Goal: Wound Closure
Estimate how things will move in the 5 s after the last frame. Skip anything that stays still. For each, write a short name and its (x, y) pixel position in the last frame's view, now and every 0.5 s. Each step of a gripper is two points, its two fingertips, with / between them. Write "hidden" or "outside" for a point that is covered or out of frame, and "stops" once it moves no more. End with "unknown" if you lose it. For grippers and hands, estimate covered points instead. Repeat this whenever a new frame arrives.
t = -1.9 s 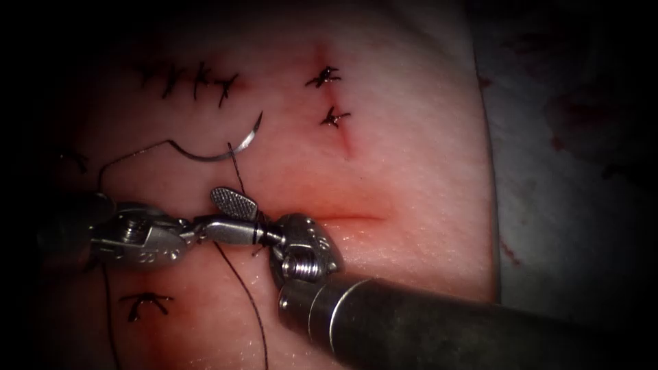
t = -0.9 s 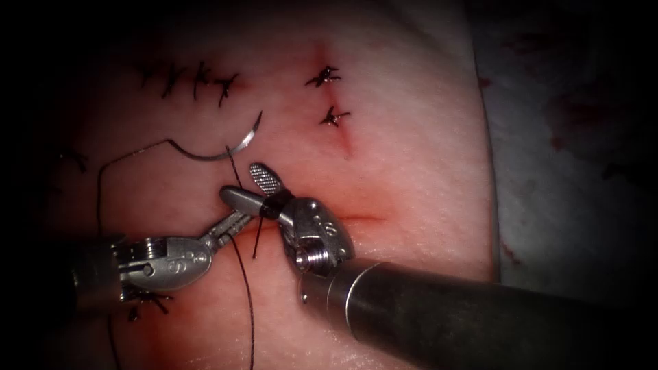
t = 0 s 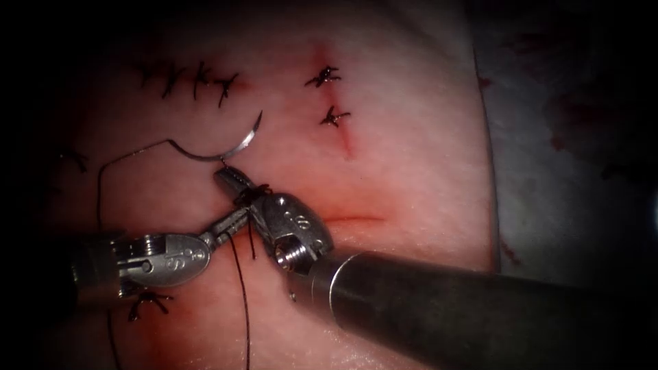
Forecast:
curved suture needle: (224, 154) (225, 155) (225, 156) (225, 156) (225, 157) (225, 158) (226, 162) stops
black suture thread: (174, 252) (167, 252) (168, 242) (177, 223) (185, 224) (184, 240) (179, 246) (176, 242) (168, 226) (160, 211) (153, 214)
left gripper: (247, 208)/(252, 216) (224, 183)/(229, 193) (224, 129)/(228, 140) (246, 60)/(249, 70) (250, 69)/(252, 80) (242, 126)/(244, 139) (224, 147)/(228, 161) (231, 117)/(234, 130) (247, 79)/(249, 90) (262, 40)/(264, 51) (251, 49)/(253, 60)
right gripper: (216, 175)/(224, 168) (230, 200)/(238, 193) (236, 218)/(243, 211) (236, 224)/(244, 218) (236, 230)/(244, 224) (223, 240)/(229, 234) (220, 255)/(224, 247) (222, 267)/(227, 259) (223, 273)/(229, 265) (223, 278)/(231, 270) (225, 277)/(233, 269)

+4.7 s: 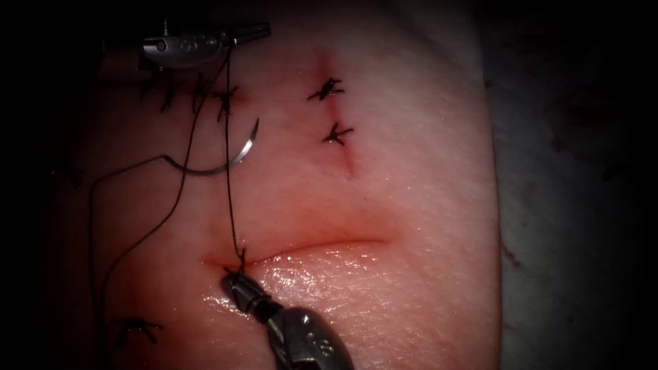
curved suture needle: (222, 166) (224, 165) (225, 163) (224, 159) (221, 156) stops
black suture thread: (156, 205) (151, 220) (145, 235) (139, 248) (136, 252) (142, 255) (149, 256) (154, 253) (158, 251) (157, 252) (151, 251)
left gripper: (268, 25)/(269, 35) (240, 65)/(241, 76) (211, 105)/(213, 117) (177, 154)/(179, 168) (149, 186)/(152, 202) (195, 230)/(198, 245) (221, 252)/(224, 267) (205, 245)/(208, 260) (189, 239)/(192, 254) (175, 234)/(178, 250) (141, 214)/(144, 230)
right gripper: (223, 281)/(231, 272) (226, 275)/(235, 267) (229, 270)/(238, 261) (212, 254)/(220, 246) (200, 243)/(207, 233) (210, 244)/(217, 235) (211, 248)/(218, 240) (208, 255)/(215, 245) (204, 261)/(211, 251) (216, 265)/(222, 254) (232, 287)/(246, 261)

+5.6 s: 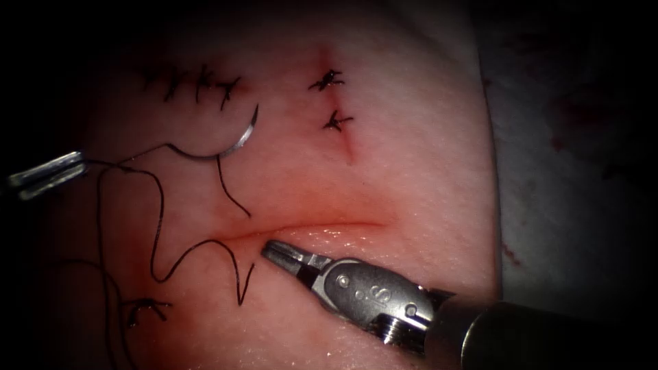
black suture thread: (146, 241) (148, 227) (153, 218) (160, 219) (166, 228) (172, 238) (176, 244) (170, 239) (167, 232) stops
left gripper: (81, 153)/(84, 171) (72, 101)/(75, 121) (123, 63)/(125, 82) (174, 81)/(176, 97) (186, 150)/(188, 166) (199, 218)/(199, 235) (214, 257)/(214, 274) (241, 179)/(240, 196) (265, 131)/(263, 146) (241, 172)/(237, 184) (205, 181)/(204, 195)
right gripper: (262, 253)/(268, 243) (207, 239)/(212, 230) (176, 269)/(179, 259) (145, 278)/(148, 266) (161, 255)/(171, 229) (177, 232)/(194, 193) (187, 222)/(207, 171) (175, 264)/(182, 207) (180, 307)/(168, 245) (183, 238)/(185, 178) (219, 196)/(226, 146)

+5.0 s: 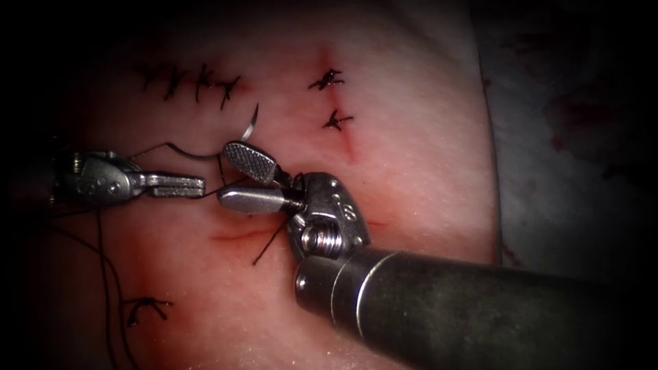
black suture thread: (168, 231) (168, 239) (169, 242) (170, 242) (167, 242) (166, 244) (159, 240) (153, 212) (167, 204) (181, 196) (189, 193)
left gripper: (205, 181)/(204, 195) (236, 207)/(236, 217) (248, 225)/(249, 234) (244, 222)/(246, 233) (239, 227)/(242, 238) (225, 218)/(227, 230) (211, 157)/(213, 171) (232, 62)/(234, 75) (239, 36)/(240, 47) (246, 10)/(247, 19) outside
right gripper: (219, 196)/(226, 146) (205, 223)/(221, 173) (203, 214)/(229, 170) (203, 198)/(236, 165) (203, 183)/(214, 171) (217, 192)/(221, 184) (240, 237)/(246, 228) (248, 276)/(256, 268) outside outside outside

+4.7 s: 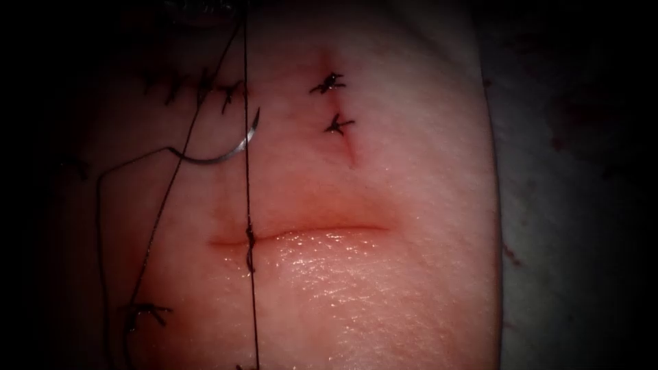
curved suture needle: (223, 156) (224, 159) (225, 162) (224, 158) (223, 155) (223, 155) (216, 170) (209, 184) (209, 184) (211, 185) (223, 178)
black suture thread: (186, 192) (193, 195) (202, 199) (187, 205) (179, 217) (181, 242) (184, 248) (186, 254) (187, 254) (190, 255) (193, 251)
left gripper: (249, 0)/(250, 7) outside outside outside (237, 42)/(237, 55) (182, 146)/(179, 160) (121, 185)/(119, 202) (61, 224)/(60, 245) (92, 227)/(89, 247) (152, 262)/(151, 282) (193, 244)/(192, 260)
right gripper: outside outside outside outside outside (267, 314)/(298, 245) (293, 290)/(310, 249) (319, 265)/(322, 254) (278, 258)/(282, 247) (191, 183)/(197, 171) (165, 174)/(168, 161)

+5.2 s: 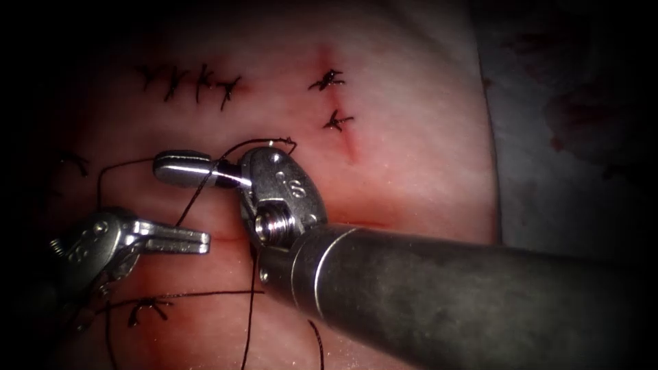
black suture thread: (194, 250) (195, 256) (199, 262) (197, 272) (187, 276) (183, 277) (184, 277) (187, 275) (193, 271) stops
left gripper: (210, 236)/(209, 251) (230, 205)/(228, 217) (237, 195)/(235, 206) (227, 219)/(224, 230) (217, 225)/(214, 237) (211, 226)/(208, 239) (205, 231)/(202, 244) (205, 262)/(202, 274) (211, 339)/(207, 351) outside outside
right gripper: (154, 171)/(156, 157) (208, 227)/(203, 217) (264, 286)/(250, 275) (277, 333)/(256, 314) (262, 357)/(240, 337) (264, 367)/(224, 345) (257, 368)/(232, 355) (264, 308)/(255, 302) (265, 248)/(257, 242) (254, 213)/(248, 206) (244, 179)/(239, 170)

